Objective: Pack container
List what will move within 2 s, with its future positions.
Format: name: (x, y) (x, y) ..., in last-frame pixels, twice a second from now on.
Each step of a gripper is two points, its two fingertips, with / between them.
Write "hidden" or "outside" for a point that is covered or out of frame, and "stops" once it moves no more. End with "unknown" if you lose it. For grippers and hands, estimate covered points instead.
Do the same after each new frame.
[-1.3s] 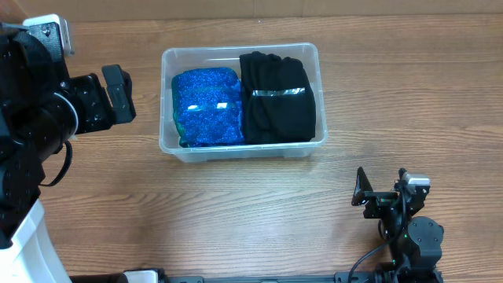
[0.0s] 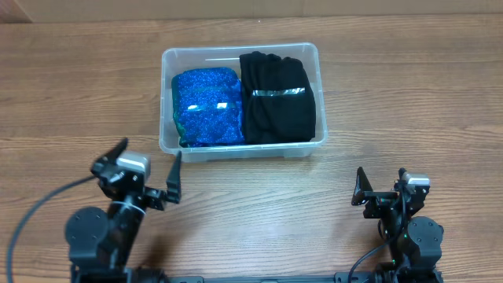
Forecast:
left gripper: (127, 138)/(179, 153) (145, 158)/(192, 171) (150, 160)/(195, 172) stops

